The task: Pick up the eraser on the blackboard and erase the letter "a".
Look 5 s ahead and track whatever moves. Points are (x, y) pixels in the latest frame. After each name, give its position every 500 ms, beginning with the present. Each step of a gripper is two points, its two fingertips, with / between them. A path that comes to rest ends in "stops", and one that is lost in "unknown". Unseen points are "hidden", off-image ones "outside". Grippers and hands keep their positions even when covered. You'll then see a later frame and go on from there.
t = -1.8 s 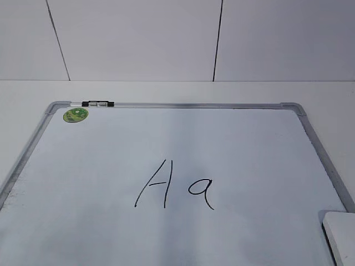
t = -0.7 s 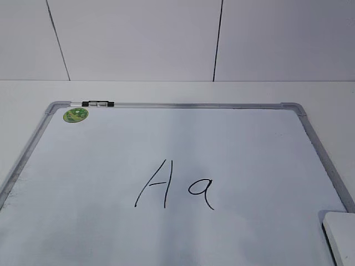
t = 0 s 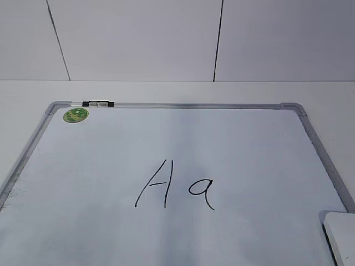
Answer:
right gripper: outside outside outside outside outside outside outside (354, 259)/(354, 255) (347, 265)/(354, 262) (340, 263)/(354, 260) (338, 260)/(354, 257)

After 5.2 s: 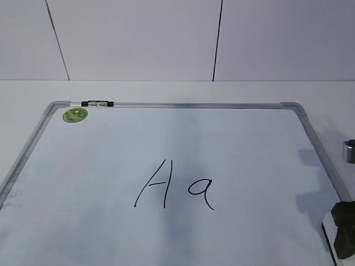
white eraser: (348, 246) (348, 246) (348, 246) (348, 246) (348, 246) (348, 246) (349, 245) (351, 238) (347, 227) (342, 227) (338, 201)
right gripper: (340, 258)/(354, 255) (338, 257)/(354, 254) (335, 260)/(354, 257) (334, 261)/(354, 258) (335, 261)/(354, 258) (335, 261)/(354, 258) (336, 258)/(354, 255) (338, 242)/(354, 240) (330, 227)/(354, 225) (323, 227)/(354, 225) (318, 200)/(354, 199)

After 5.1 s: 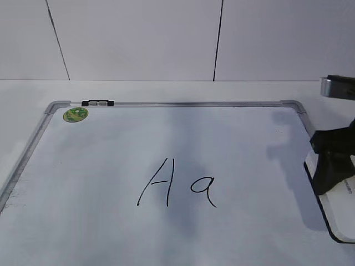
white eraser: (337, 196) (336, 189) (335, 187) (332, 188) (332, 188) (332, 188) (332, 188) (332, 188) (331, 188) (331, 188) (325, 192)
left gripper: outside (8, 168)/(0, 170) (14, 173)/(0, 175) (20, 176)/(0, 178) (21, 177)/(1, 179) (20, 173)/(1, 175) (18, 173)/(0, 175) (18, 176)/(0, 178) (17, 176)/(4, 177) (16, 177)/(9, 177) (16, 177)/(9, 177)
right gripper: (318, 194)/(354, 193) (316, 187)/(354, 186) (315, 186)/(354, 185) (312, 186)/(354, 185) (311, 186)/(354, 186) (311, 186)/(354, 186) (311, 186)/(354, 186) (311, 186)/(354, 186) (310, 186)/(354, 186) (310, 186)/(354, 186) (303, 190)/(351, 190)

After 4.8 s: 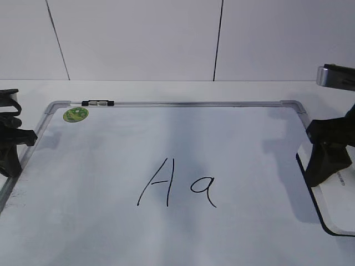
white eraser: (331, 188) (316, 196) (265, 156) (240, 190) (234, 189) (228, 188) (218, 193) (215, 196) (223, 189) (226, 186) (223, 188)
right gripper: (310, 186)/(354, 186) (292, 193)/(343, 194) (243, 154)/(287, 149) (219, 192)/(259, 181) (214, 192)/(253, 180) (209, 191)/(246, 180) (199, 197)/(237, 183) (195, 199)/(233, 185) (204, 191)/(241, 181) (207, 188)/(245, 179) (204, 191)/(242, 179)

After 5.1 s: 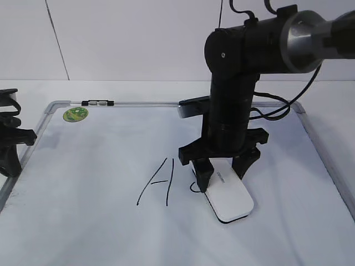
white eraser: (222, 189) (209, 198) (210, 197) (218, 191) (220, 187) (220, 187) (220, 188) (218, 190) (213, 196) (208, 200) (219, 191)
right gripper: (203, 192)/(241, 180) (189, 200)/(228, 188) (189, 200)/(229, 188) (197, 193)/(236, 183) (200, 190)/(240, 181) (200, 190)/(239, 181) (200, 191)/(239, 181) (199, 194)/(237, 181) (192, 200)/(231, 185) (187, 205)/(226, 189) (198, 194)/(237, 183)

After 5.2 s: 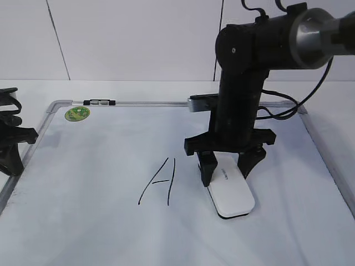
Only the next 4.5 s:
white eraser: (226, 185) (228, 173) (234, 125) (288, 110) (330, 125) (335, 150) (329, 167) (325, 174) stops
right gripper: (206, 186)/(245, 178) (210, 176)/(247, 168) (214, 127)/(254, 120) (266, 110)/(309, 107) (308, 124)/(349, 123) (313, 149)/(354, 147) (306, 167)/(351, 164) (303, 175)/(346, 172) stops

